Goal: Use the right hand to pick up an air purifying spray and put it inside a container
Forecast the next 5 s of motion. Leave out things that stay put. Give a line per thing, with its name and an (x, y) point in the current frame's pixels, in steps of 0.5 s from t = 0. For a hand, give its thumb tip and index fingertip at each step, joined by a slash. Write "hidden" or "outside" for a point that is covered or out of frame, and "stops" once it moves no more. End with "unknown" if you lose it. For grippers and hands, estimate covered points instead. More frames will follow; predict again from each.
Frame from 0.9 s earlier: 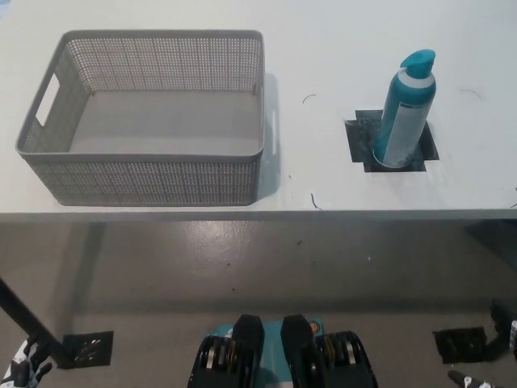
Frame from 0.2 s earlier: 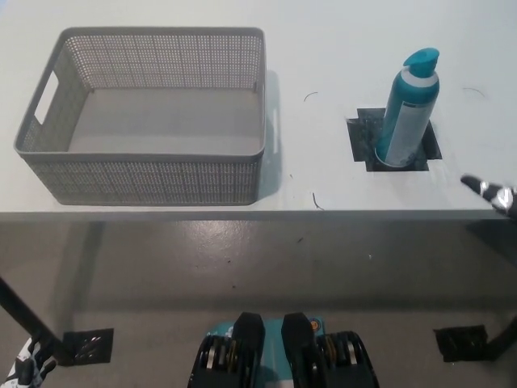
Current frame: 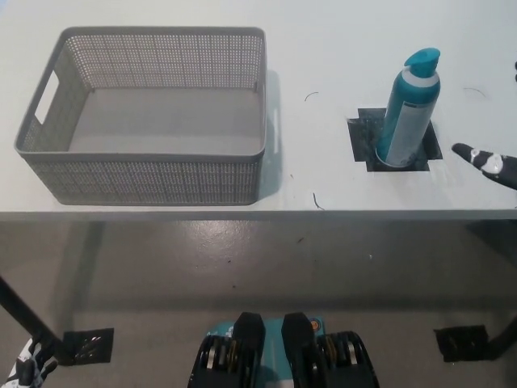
teal and white spray can: (408, 111) (408, 111) (408, 111) (408, 111) (424, 100) (435, 92) (390, 15) (289, 1) (240, 32) (239, 46) (241, 51)
left robot hand: (57, 364)/(39, 336) (54, 368)/(38, 339) (51, 366)/(36, 337) (49, 359)/(35, 330) (53, 334)/(41, 323) (58, 329)/(46, 320) (66, 330)/(55, 321) (85, 329)/(76, 320) (97, 337)/(92, 319) (102, 328)/(94, 316) (101, 336)/(94, 322)
right robot hand: (453, 147)/(515, 64) (431, 116)/(490, 40) (399, 96)/(452, 34) (386, 111)/(434, 65) (399, 118)/(430, 85) (406, 98)/(437, 85) outside outside (204, 39)/(244, 16) (214, 68)/(250, 29) (216, 77)/(253, 32)

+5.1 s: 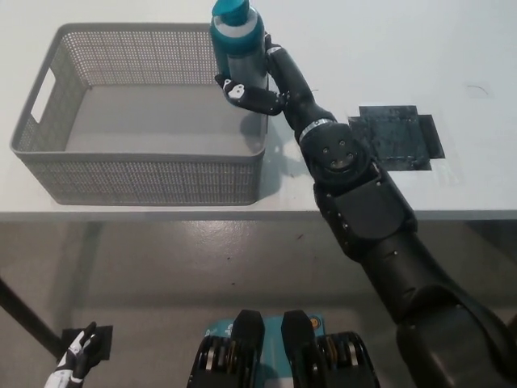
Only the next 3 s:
teal and white spray can: (241, 51) (212, 103) (145, 120) (142, 123) stops
left robot hand: (101, 337)/(94, 323) (101, 337)/(95, 326) (106, 332)/(102, 321) (105, 333)/(99, 322) (103, 334)/(94, 325) (84, 340)/(75, 328) (65, 334)/(55, 324)
right robot hand: (217, 78)/(253, 32) (212, 89)/(238, 12) (198, 124)/(211, 41) (239, 107)/(264, 9) (333, 141)/(373, 16) (417, 337)/(452, 241) (439, 386)/(462, 320)

